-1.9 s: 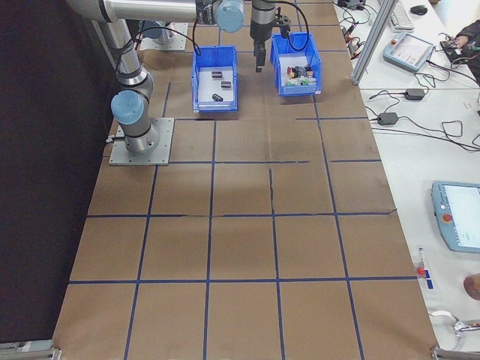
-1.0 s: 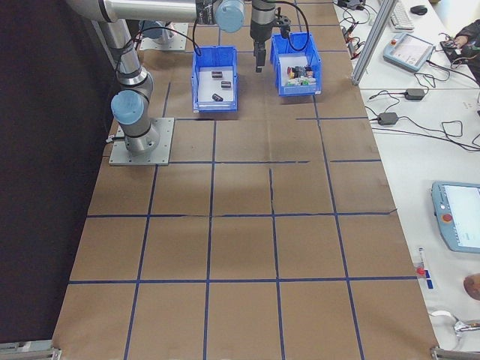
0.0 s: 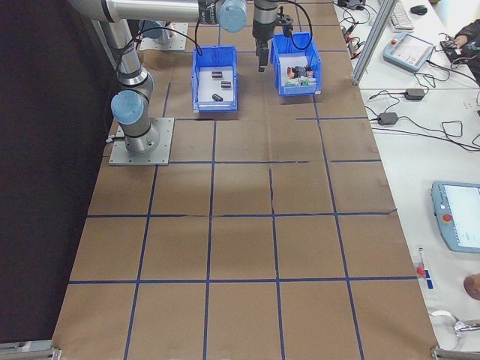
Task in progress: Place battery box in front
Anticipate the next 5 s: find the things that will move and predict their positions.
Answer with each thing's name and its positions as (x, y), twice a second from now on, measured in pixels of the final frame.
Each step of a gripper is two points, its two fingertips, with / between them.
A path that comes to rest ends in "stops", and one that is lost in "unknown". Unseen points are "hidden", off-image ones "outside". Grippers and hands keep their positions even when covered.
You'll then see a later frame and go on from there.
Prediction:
blue bin with black batteries: (215, 79) (215, 79) (215, 79) (215, 79) (215, 79) (215, 79) (215, 79) (215, 79) (215, 79) (216, 78) (227, 69)
blue bin with colorful buttons: (295, 65) (295, 65) (295, 65) (295, 65) (295, 65) (295, 65) (295, 65) (296, 65) (300, 65) (303, 67) (297, 89)
right gripper: (261, 71)/(263, 64) (277, 62)/(270, 52) (289, 52)/(274, 41) (291, 39)/(272, 35) (290, 34)/(269, 34) (287, 43)/(266, 43) (284, 50)/(268, 50) (282, 55)/(271, 55) (284, 54)/(276, 54) (285, 55)/(280, 55) (277, 76)/(273, 76)
left gripper: outside outside outside outside (195, 31)/(216, 32) (190, 43)/(211, 43) (186, 55)/(206, 55) (182, 65)/(203, 65) (184, 69)/(203, 69) (186, 72)/(203, 72) outside

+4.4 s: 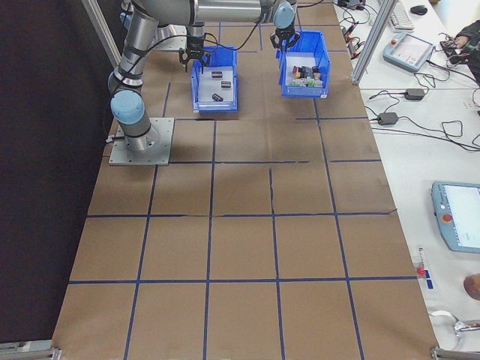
blue bin with black batteries: (215, 79) (226, 70) (238, 61) (253, 52) (272, 43) (291, 34) (299, 49) (306, 63) (302, 67) (299, 71) (299, 71)
blue bin with colorful buttons: (304, 65) (298, 87) (292, 109) (284, 120) (274, 121) (263, 122) (257, 121) (250, 120) (244, 110) (237, 100) (232, 93)
right gripper: (286, 52)/(281, 52) (278, 74)/(274, 74) (271, 95)/(266, 95) (261, 107)/(257, 107) (250, 109)/(246, 109) (239, 111)/(235, 111) (233, 110)/(229, 110) (228, 108)/(223, 108) (222, 98)/(217, 98) (216, 89)/(212, 89) (211, 82)/(207, 82)
left gripper: (186, 72)/(203, 72) outside outside outside outside (269, 29)/(274, 29) (276, 42)/(281, 42) (282, 55)/(287, 55) (276, 38)/(288, 38) (270, 23)/(289, 23) outside

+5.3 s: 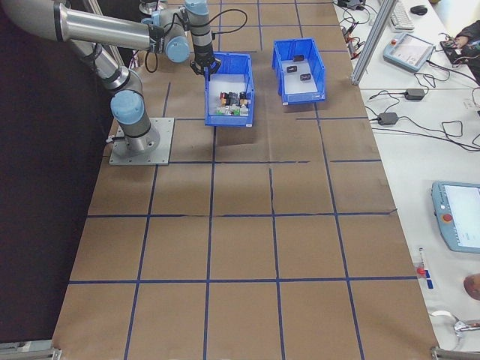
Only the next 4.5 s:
right gripper: (209, 79)/(204, 79) (210, 74)/(205, 74) (214, 70)/(206, 70) (222, 65)/(206, 66) (230, 60)/(208, 62) (244, 64)/(228, 60) (259, 68)/(248, 57) (261, 71)/(255, 59) (255, 73)/(254, 64) (255, 71)/(255, 62)

